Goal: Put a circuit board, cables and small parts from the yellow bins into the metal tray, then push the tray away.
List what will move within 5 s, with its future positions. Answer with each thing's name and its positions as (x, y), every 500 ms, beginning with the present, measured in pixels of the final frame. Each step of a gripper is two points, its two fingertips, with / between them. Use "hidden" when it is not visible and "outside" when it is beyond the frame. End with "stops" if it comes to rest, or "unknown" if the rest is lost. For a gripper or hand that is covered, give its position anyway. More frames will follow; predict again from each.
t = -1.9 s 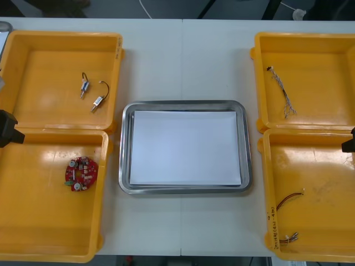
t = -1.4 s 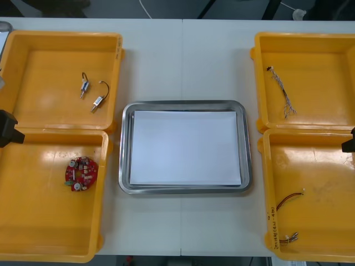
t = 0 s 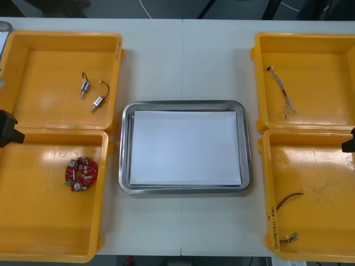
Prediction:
robot's left gripper: (21, 140)/outside (21, 140)/outside (21, 140)/outside (21, 140)/outside (21, 142)/outside (23, 146)/(1, 146) (41, 157)/(22, 156) (63, 167)/(46, 165) (84, 180)/(68, 177) (86, 186)/(71, 183) (92, 187)/(76, 183)
robot's right gripper: (343, 149)/outside (343, 149)/outside (343, 149)/outside (343, 149)/outside (343, 149)/outside (338, 147)/outside (332, 161)/(354, 165) (314, 170)/(334, 179) (302, 172)/(320, 182) (299, 178)/(315, 188) (292, 185)/(308, 196)

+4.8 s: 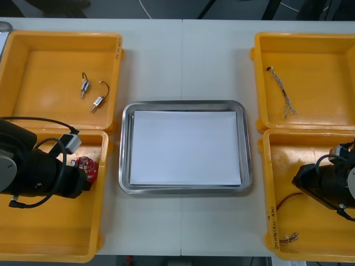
red, black and yellow cable: (285, 217) (285, 217) (285, 217) (285, 217) (288, 214) (295, 212) (311, 204) (318, 196) (322, 193) (324, 190) (325, 184)
robot's left gripper: (89, 187)/(74, 184) (91, 187)/(75, 183) (90, 186)/(74, 183) (92, 187)/(77, 184) (90, 187)/(75, 184) (91, 186)/(76, 183) (91, 186)/(76, 183) (85, 185)/(81, 184) (83, 185)/(83, 185) (65, 182)/(65, 182) (44, 175)/(43, 175)
robot's right gripper: (294, 183)/(310, 193) (291, 186)/(307, 197) (294, 189)/(303, 196) (297, 192)/(298, 193) (302, 185)/(303, 185) (320, 183)/(320, 183) (347, 176)/(347, 176) (354, 167)/(354, 167) outside outside outside

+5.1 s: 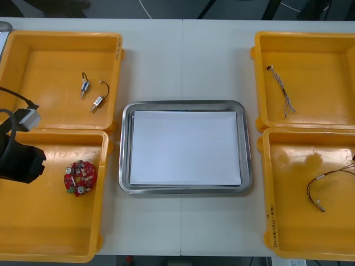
robot's left gripper: (41, 172)/(41, 172) (40, 165)/(40, 165) (39, 166)/(39, 166) (47, 162)/(47, 161) (69, 178)/(59, 163) (75, 185)/(65, 169) (84, 187)/(75, 173) (88, 192)/(79, 179) (92, 196)/(83, 182) stops
robot's right gripper: outside outside outside (335, 161)/(354, 172) (312, 162)/(330, 172) (305, 165)/(322, 174) (304, 172)/(321, 182) (302, 175)/(318, 184) (306, 178)/(316, 184) (311, 181)/(311, 181) (313, 179)/(314, 179)

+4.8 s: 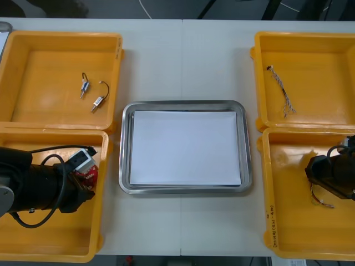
red round circuit board: (82, 178) (84, 176) (83, 176) (71, 172) (73, 168) (110, 160) (140, 158) (153, 162) (155, 165) stops
red, black and yellow cable: (323, 180) (335, 173) (353, 152) (350, 139) (343, 129) (334, 129) (328, 132) (328, 132) (327, 133) (323, 134) (313, 134)
robot's left gripper: (93, 195)/(84, 181) (89, 190)/(86, 186) (85, 191)/(83, 187) (66, 182)/(63, 178) (65, 182)/(62, 177) (109, 173)/(106, 168) (138, 173)/(136, 168) (156, 174)/(153, 170) (155, 178)/(153, 174) (159, 185)/(150, 169) (153, 168)/(143, 153)
robot's right gripper: (311, 180)/(311, 181) (331, 182)/(331, 183) (350, 158)/(351, 158) outside (341, 139)/(342, 139) (337, 141)/(337, 141) (329, 146)/(329, 146) (330, 146)/(331, 145) (329, 146)/(330, 146) (327, 148)/(327, 148) (316, 146)/(317, 146)

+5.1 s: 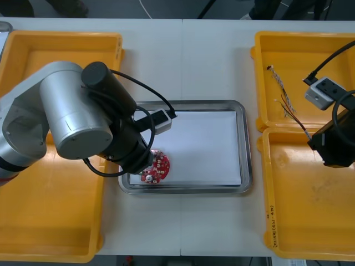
red, black and yellow cable: (307, 133) (266, 127) (212, 127) (212, 142) (209, 149) (208, 151) (208, 154) stops
robot's left gripper: (148, 163)/(138, 148) (123, 139)/(110, 125) (105, 114)/(89, 103) (91, 100)/(74, 93) (88, 88)/(73, 81) (86, 76)/(71, 72) (91, 83)/(78, 77) (96, 91)/(83, 84) (97, 94)/(84, 88) (92, 91)/(88, 89) (85, 92)/(80, 90)
robot's right gripper: (309, 144)/(310, 144) (271, 137)/(271, 137) (224, 135)/(224, 134) (223, 146)/(223, 146) (217, 151)/(217, 150) (217, 163)/(217, 163) (216, 167)/(217, 167) (215, 176)/(217, 159) (213, 174)/(215, 156) (214, 169)/(216, 151) (220, 165)/(223, 147)

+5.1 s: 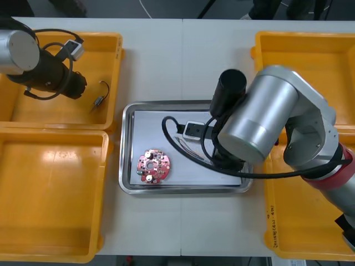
small silver solenoid with wire: (77, 85) (81, 82) (94, 85) hidden hidden (143, 127) (147, 132) stops
robot's left gripper: (83, 90)/(79, 88) (85, 85)/(81, 82) (99, 90)/(94, 87) (123, 108)/(118, 105) (138, 124)/(132, 123) (147, 132)/(142, 131) (151, 136)/(146, 135) (157, 137)/(141, 133) (155, 121)/(138, 118) (134, 104)/(117, 99) (109, 94)/(93, 90)
robot's right gripper: (220, 161)/(225, 143) (232, 113)/(243, 96) (275, 90)/(292, 76) (296, 91)/(313, 82) (295, 94)/(311, 88) (291, 86)/(307, 81) (286, 85)/(302, 81) (285, 94)/(300, 91) (285, 96)/(300, 93) (284, 96)/(299, 93) (284, 100)/(296, 98)

